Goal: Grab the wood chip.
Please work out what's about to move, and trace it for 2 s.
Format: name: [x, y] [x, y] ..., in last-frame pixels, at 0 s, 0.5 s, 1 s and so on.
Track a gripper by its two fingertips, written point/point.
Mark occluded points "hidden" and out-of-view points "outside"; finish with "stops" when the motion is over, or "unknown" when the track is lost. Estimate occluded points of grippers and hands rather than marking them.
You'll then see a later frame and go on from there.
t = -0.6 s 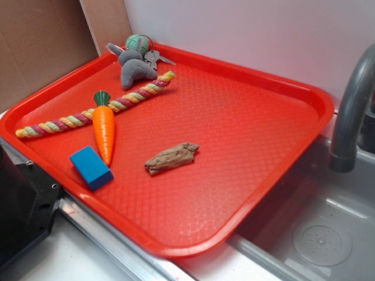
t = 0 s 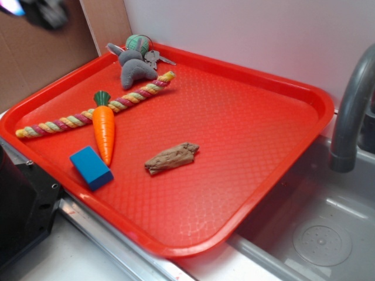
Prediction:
robot's right gripper: [26, 20]/[54, 34] [128, 117]/[148, 142] [140, 127]/[161, 153] [158, 149]/[175, 177] [162, 153]/[173, 170]

